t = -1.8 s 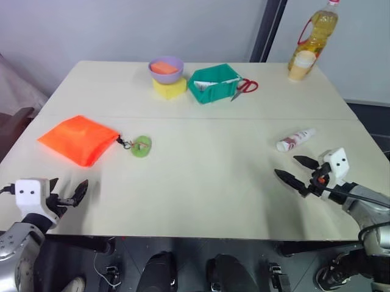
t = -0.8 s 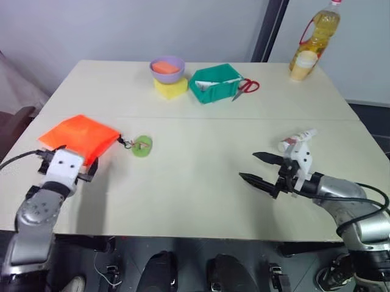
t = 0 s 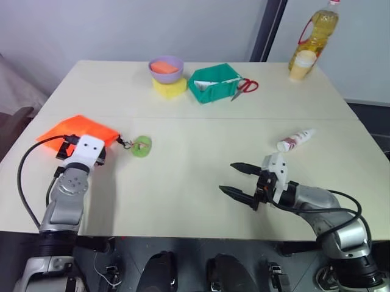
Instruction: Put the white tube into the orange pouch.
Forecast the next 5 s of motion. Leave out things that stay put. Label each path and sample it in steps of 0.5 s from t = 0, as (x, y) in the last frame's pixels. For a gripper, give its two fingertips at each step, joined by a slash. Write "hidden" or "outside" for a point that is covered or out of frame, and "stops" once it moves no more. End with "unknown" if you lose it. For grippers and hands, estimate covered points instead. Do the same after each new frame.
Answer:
orange drawstring pouch: (80, 140) (79, 139) (101, 133) (141, 130) (156, 136) (151, 141) stops
white tube: (296, 140) (296, 140) (296, 140) (296, 140) (296, 140) (296, 140) hidden hidden (265, 118) (206, 159) (181, 170)
green round pull tag: (141, 146) (141, 146) (143, 147) (169, 150) (183, 156) (179, 158) stops
left gripper: (74, 139)/(102, 147) (83, 139)/(91, 142) (116, 132)/(122, 135) (152, 127)/(157, 130) (153, 137)/(156, 139) (146, 146)/(147, 149) (151, 147)/(153, 150) (158, 147)/(159, 150) stops
right gripper: (219, 186)/(230, 164) (218, 188)/(230, 166) (216, 183)/(229, 162) (217, 181)/(230, 160) (229, 168)/(245, 152) (255, 146)/(275, 140) (272, 138)/(294, 136) (280, 140)/(295, 137) (267, 132)/(279, 129) (211, 171)/(221, 160) (187, 181)/(196, 170)

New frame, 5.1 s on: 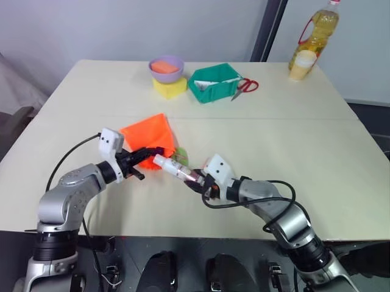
orange drawstring pouch: (149, 141) (155, 145) (157, 147) (156, 146) (154, 148) (153, 148) (152, 148) (150, 149) (150, 150) (152, 151) (155, 151)
white tube: (179, 170) (172, 162) hidden (167, 150) (167, 160) (167, 162) (163, 158) (162, 155) (160, 155) (161, 155) hidden
green round pull tag: (179, 158) (179, 158) hidden (186, 161) (187, 160) (188, 159) hidden (187, 158) (187, 158) (188, 156) (212, 156)
left gripper: (161, 148)/(162, 151) (173, 157)/(174, 159) (179, 158)/(180, 160) (171, 152)/(173, 154) (154, 150)/(155, 152) (151, 151)/(152, 153) (156, 154)/(156, 159) (155, 156)/(155, 161) (150, 166)/(157, 173) (140, 161)/(148, 167) (155, 152)/(164, 162)
right gripper: (185, 181)/(193, 170) (175, 174)/(185, 163) (172, 163)/(180, 151) (165, 160)/(180, 147) (178, 175)/(195, 157) (174, 177)/(185, 168) (166, 170)/(173, 164) (173, 165)/(178, 157) (183, 170)/(193, 157) (190, 171)/(197, 158) (214, 169)/(219, 159)

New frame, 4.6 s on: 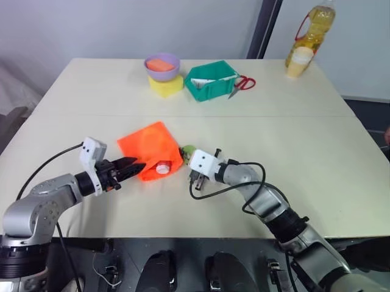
orange drawstring pouch: (152, 151) (155, 151) (158, 151) (160, 152) (163, 151) stops
green round pull tag: (189, 155) (218, 156) (247, 156) (250, 153) (261, 150) (258, 155) (258, 159) (257, 164) (253, 163) (251, 161) (253, 158)
left gripper: (138, 159)/(146, 164) (159, 151)/(169, 161) (180, 143)/(191, 158) (196, 145)/(205, 164) (202, 141)/(212, 159) (205, 139)/(215, 158) (208, 136)/(219, 157) (210, 134)/(221, 156) (219, 136)/(222, 161) (228, 140)/(226, 165) (228, 141)/(227, 164)
right gripper: (191, 171)/(197, 158) (220, 168)/(225, 159) (249, 165)/(252, 161) (252, 162)/(255, 158) (262, 159)/(266, 155) (258, 163)/(264, 159) (258, 166)/(264, 163) (257, 169)/(264, 167) (253, 168)/(260, 166) (250, 167)/(258, 165) (252, 164)/(260, 162)

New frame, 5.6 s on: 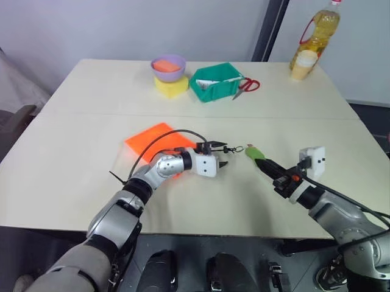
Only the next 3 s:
green round pull tag: (255, 155) (255, 155) (255, 157) (256, 157) (259, 157) (252, 166) (239, 180)
left gripper: (228, 144)/(229, 162) (230, 146)/(230, 160) (232, 148)/(233, 156) (225, 151)/(226, 156) (199, 154)/(200, 160) (168, 156)/(174, 166) (141, 157)/(157, 173)
right gripper: (255, 160)/(263, 158) (255, 162)/(263, 160) (255, 163)/(263, 161) (257, 163)/(264, 160) (261, 162)/(269, 159) (260, 169)/(270, 163) (254, 182)/(269, 170)

